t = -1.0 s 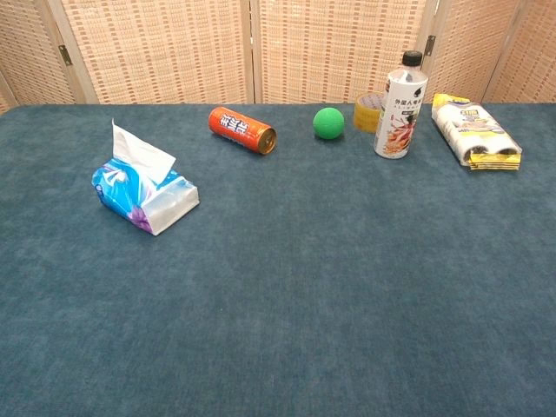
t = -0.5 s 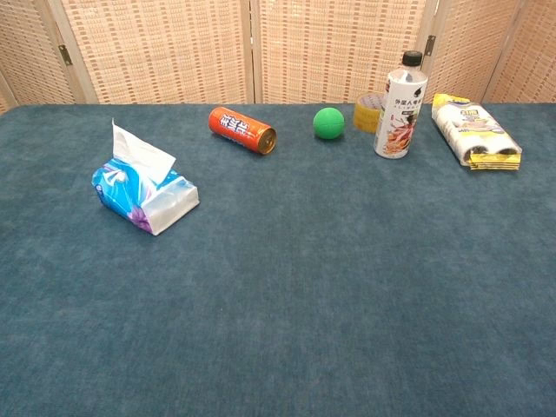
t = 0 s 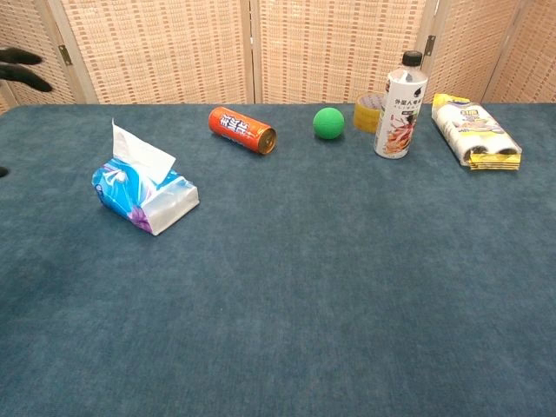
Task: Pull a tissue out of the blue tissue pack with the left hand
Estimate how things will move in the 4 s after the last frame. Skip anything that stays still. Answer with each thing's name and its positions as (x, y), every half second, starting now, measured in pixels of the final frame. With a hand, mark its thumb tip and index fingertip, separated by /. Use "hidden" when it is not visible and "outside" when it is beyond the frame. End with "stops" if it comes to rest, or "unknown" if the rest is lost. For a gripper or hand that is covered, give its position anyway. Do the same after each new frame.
white tissue: (142, 155) (142, 155) (142, 155) (140, 156) (131, 153) (113, 113) (63, 63) (22, 141) (8, 203)
left robot hand: (6, 172)/(50, 89) (128, 169)/(175, 116) (140, 155)/(179, 119) (127, 159)/(151, 144) (115, 145)/(124, 138) (98, 114)/(108, 108) outside outside outside

